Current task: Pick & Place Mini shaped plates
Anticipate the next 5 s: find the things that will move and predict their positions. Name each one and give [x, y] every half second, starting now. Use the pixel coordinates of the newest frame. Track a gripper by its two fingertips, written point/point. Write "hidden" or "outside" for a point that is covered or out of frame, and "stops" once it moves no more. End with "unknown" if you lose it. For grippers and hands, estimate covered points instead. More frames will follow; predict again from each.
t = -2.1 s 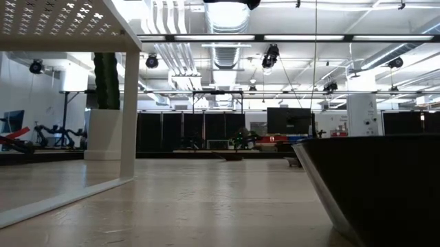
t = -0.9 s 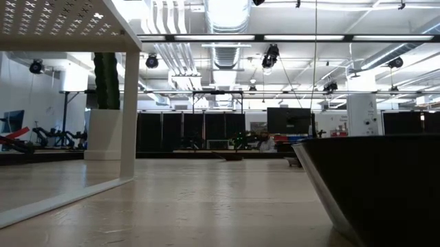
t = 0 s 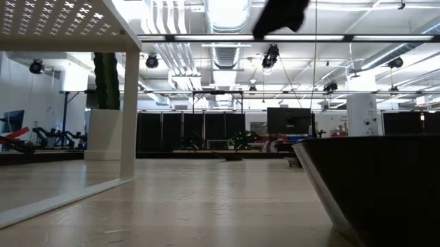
black teardrop-shaped mini plate: hidden hidden hidden hidden hidden hidden hidden hidden [304, 80] [253, 33] [225, 5]
robot's left gripper: outside outside [128, 0]/outside [131, 1]/outside [133, 4]/outside [133, 4]/[130, 0] [135, 2]/outside [135, 2]/outside [134, 2]/outside outside outside
robot's right gripper: [255, 36]/[256, 39] [321, 83]/[323, 84] [391, 128]/[394, 128] [438, 149]/outside [439, 152]/[439, 150] outside [434, 164]/[433, 163] [369, 134]/[369, 134] [298, 72]/[298, 72] [252, 30]/[252, 30] outside

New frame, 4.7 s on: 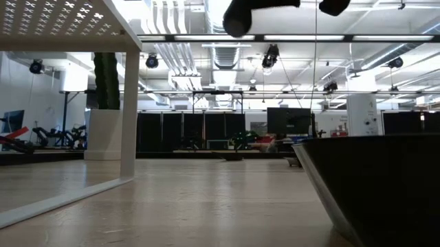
black teardrop-shaped mini plate: [238, 16] [222, 1] [225, 0] [231, 2] [237, 3] [242, 3] [240, 3] [238, 2] [237, 2] [238, 3] [214, 7]
robot's left gripper: outside outside outside outside outside outside outside outside outside outside [211, 2]/[211, 2]
robot's right gripper: [244, 7]/[244, 7] outside outside outside outside outside outside outside outside outside outside

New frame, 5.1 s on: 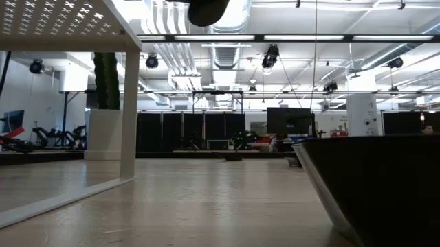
black teardrop-shaped mini plate: [208, 8] [135, 1] hidden hidden hidden hidden hidden hidden hidden hidden hidden
robot's left gripper: [201, 2]/[201, 2] outside outside outside outside outside outside outside outside outside outside
robot's right gripper: outside outside outside outside outside outside outside outside outside outside [285, 32]/[285, 32]

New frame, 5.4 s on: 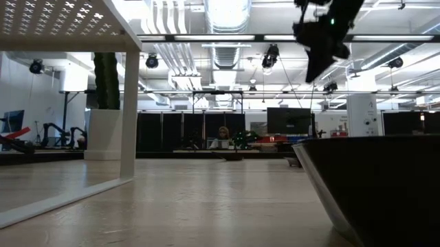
black faceted mini bowl: hidden hidden hidden hidden hidden [289, 127] [253, 126] [232, 142] [221, 158] stops
robot's right gripper: [308, 83]/[308, 83] [313, 106]/[314, 106] [315, 126]/[320, 125] [323, 154]/[330, 152] [327, 156]/[327, 156] [292, 133]/[292, 133] [243, 121]/[243, 121] [228, 157]/[227, 157] [226, 160]/[226, 160] [228, 157]/[221, 153] [237, 83]/[233, 82]

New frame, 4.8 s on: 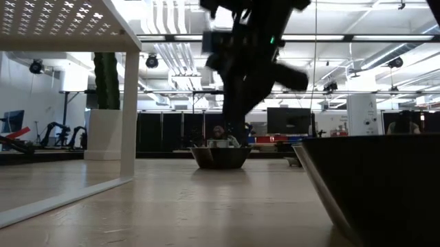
black faceted mini bowl: [221, 158] [221, 158] [221, 158] [221, 158] [221, 158] [219, 158] [210, 142] [184, 95] [110, 23] hidden hidden
robot's left gripper: outside [163, 22]/[165, 21] [196, 76]/[198, 75] [206, 122]/[209, 123] [207, 140]/[210, 141] [205, 152]/[208, 154] [205, 146]/[205, 146] [181, 85]/[181, 85] [114, 30]/[114, 30] outside outside
robot's right gripper: [232, 123]/[226, 120] [251, 28]/[248, 29] outside outside outside outside outside outside outside outside outside

